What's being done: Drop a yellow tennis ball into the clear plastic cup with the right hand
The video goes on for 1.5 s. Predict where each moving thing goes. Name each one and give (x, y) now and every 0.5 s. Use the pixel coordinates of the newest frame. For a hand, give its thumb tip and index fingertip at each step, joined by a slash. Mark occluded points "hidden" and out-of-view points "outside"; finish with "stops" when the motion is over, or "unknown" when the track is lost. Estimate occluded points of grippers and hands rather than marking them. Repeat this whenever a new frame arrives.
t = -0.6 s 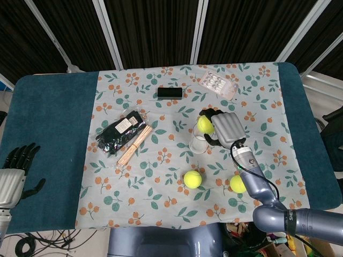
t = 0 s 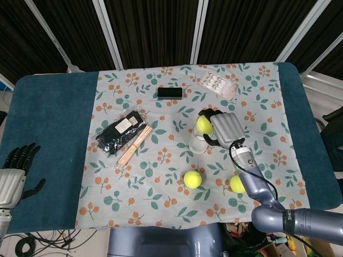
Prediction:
yellow tennis ball: (206, 125) (205, 125) (202, 136) (200, 143)
right robot hand: (204, 134)/(199, 115) (204, 135)/(199, 115) (202, 144)/(196, 114) (208, 145)/(204, 105)

